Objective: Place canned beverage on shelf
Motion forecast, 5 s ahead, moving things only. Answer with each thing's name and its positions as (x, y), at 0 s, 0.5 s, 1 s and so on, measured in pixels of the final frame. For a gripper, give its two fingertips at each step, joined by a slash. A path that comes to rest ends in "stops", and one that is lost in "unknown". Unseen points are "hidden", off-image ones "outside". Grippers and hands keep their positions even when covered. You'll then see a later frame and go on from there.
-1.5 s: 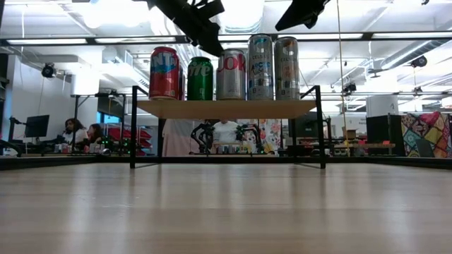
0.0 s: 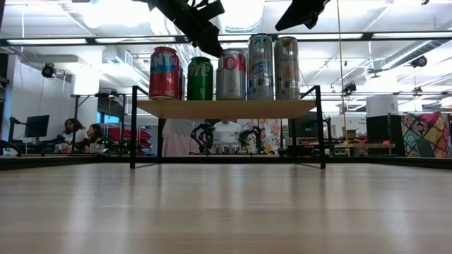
robot's left gripper: (226, 56)/(226, 56) (228, 58)/(228, 58) (228, 57)/(228, 57) (220, 22)/(220, 22) outside outside outside outside outside outside outside
robot's right gripper: (275, 28)/(275, 28) (275, 28)/(275, 28) (275, 28)/(275, 28) (274, 19)/(274, 19) outside outside outside outside outside outside outside

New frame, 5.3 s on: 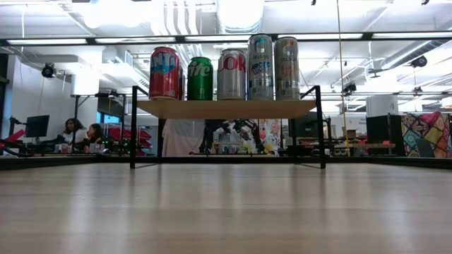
silver Diet Coke can: hidden hidden hidden hidden hidden (320, 7) (282, 27) (269, 28) (258, 22) (250, 16) (227, 7)
robot's left gripper: outside outside outside outside outside outside outside (235, 30)/(238, 29) (248, 32)/(252, 30) (247, 31)/(252, 33) (243, 10)/(249, 10)
robot's right gripper: outside outside outside outside outside outside/(331, 0) (274, 18)/(273, 29) (272, 19)/(271, 30) (255, 7)/(256, 24) (247, 3)/(250, 21) outside

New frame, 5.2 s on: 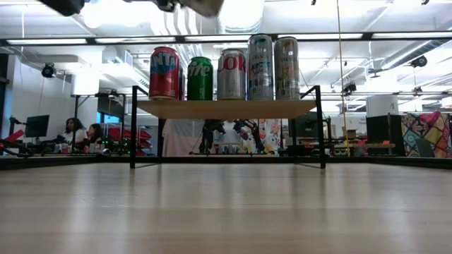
silver Diet Coke can: (206, 0) hidden hidden hidden hidden hidden (244, 4) (258, 30) hidden hidden hidden
robot's left gripper: outside outside outside outside outside outside outside outside outside/(191, 3) outside/(187, 4) (171, 0)/(187, 5)
robot's right gripper: outside outside outside outside outside outside outside (251, 19)/(252, 27) (258, 44)/(258, 52) (260, 56)/(258, 65) (260, 63)/(258, 72)

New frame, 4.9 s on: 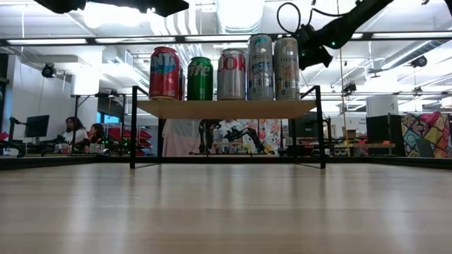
robot's right gripper: (260, 63)/(258, 72) (262, 67)/(260, 75) (262, 69)/(260, 78) (262, 77)/(260, 85) (262, 78)/(260, 86) (261, 74)/(260, 83) (260, 65)/(259, 75) (260, 44)/(262, 56) (266, 42)/(272, 49) (264, 56)/(264, 56) (272, 66)/(272, 66)

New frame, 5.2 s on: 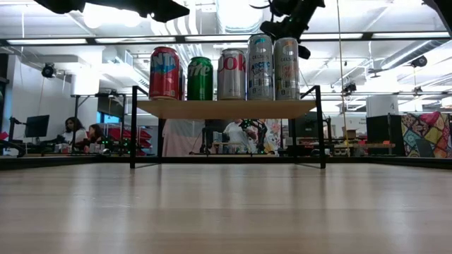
robot's left gripper: (173, 4)/(187, 11) (173, 4)/(187, 11) (173, 4)/(187, 11) (173, 5)/(187, 12) (173, 6)/(187, 13) (176, 10)/(183, 14) (178, 16)/(179, 16) (179, 17)/(179, 17) stops
robot's right gripper: (272, 68)/(272, 68) (272, 71)/(272, 71) (268, 72)/(268, 72) (266, 65)/(266, 65) (281, 66)/(281, 66) (283, 77)/(283, 77) (274, 81)/(274, 81) (263, 75)/(263, 75) (270, 72)/(270, 72) (263, 74)/(263, 74) (259, 75)/(259, 75)

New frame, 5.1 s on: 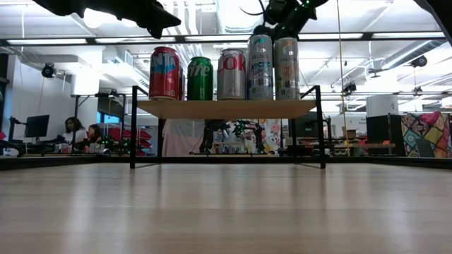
robot's left gripper: (179, 21)/(179, 21) (179, 21)/(179, 21) (179, 21)/(179, 21) (180, 19)/(180, 19) outside (222, 14)/(222, 14) (235, 39)/(235, 39) (234, 45)/(234, 45) (225, 36)/(225, 36) (199, 12)/(199, 12) (180, 9)/(180, 9)
robot's right gripper: (259, 73)/(259, 73) (254, 55)/(254, 55) (247, 50)/(247, 50) (250, 50)/(250, 50) (260, 41)/(260, 41) (268, 47)/(268, 47) (267, 53)/(267, 53) (259, 53)/(259, 53) (267, 63)/(267, 63) (266, 61)/(266, 61) (262, 65)/(262, 65)

